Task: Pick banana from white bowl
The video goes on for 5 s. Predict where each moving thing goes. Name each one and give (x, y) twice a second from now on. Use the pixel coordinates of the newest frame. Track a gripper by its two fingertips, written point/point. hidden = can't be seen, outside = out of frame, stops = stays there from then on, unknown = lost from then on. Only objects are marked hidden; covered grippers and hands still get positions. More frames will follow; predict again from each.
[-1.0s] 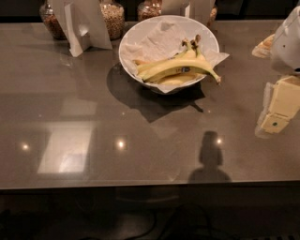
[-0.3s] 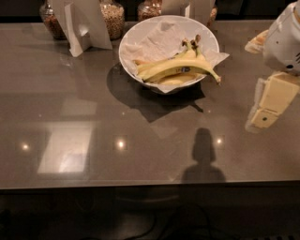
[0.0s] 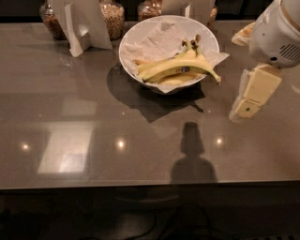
yellow banana with sticker: (180, 68) (180, 68) (180, 68) (180, 68) (180, 68) (180, 68) (180, 68) (179, 68) (179, 68) (179, 62) (183, 60)
robot gripper: (234, 120)/(233, 40) (213, 108)/(217, 34) (198, 96)/(204, 35) (186, 83)/(193, 39) (174, 71)/(181, 43) (172, 72)/(179, 49) (172, 76)/(179, 51) (172, 77)/(178, 53) (172, 78)/(177, 56) (175, 70)/(179, 56) (180, 68)/(183, 52)

